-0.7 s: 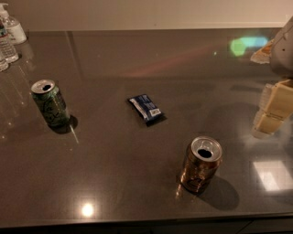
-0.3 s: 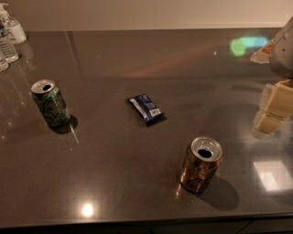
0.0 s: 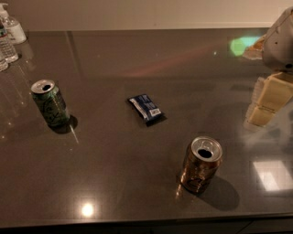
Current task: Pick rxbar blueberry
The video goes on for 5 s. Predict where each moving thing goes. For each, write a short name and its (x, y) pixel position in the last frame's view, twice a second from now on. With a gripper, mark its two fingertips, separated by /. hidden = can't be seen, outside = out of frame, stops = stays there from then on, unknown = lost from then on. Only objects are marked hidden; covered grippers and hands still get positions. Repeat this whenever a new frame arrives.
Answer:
robot gripper: (250, 128)/(245, 56) (221, 116)/(218, 52) (193, 113)/(192, 54) (169, 116)/(170, 62) (157, 120)/(160, 71) (150, 123)/(155, 78) (148, 126)/(154, 81) (147, 128)/(153, 84) (146, 127)/(150, 89) (145, 122)/(146, 96) (145, 115)/(145, 100)

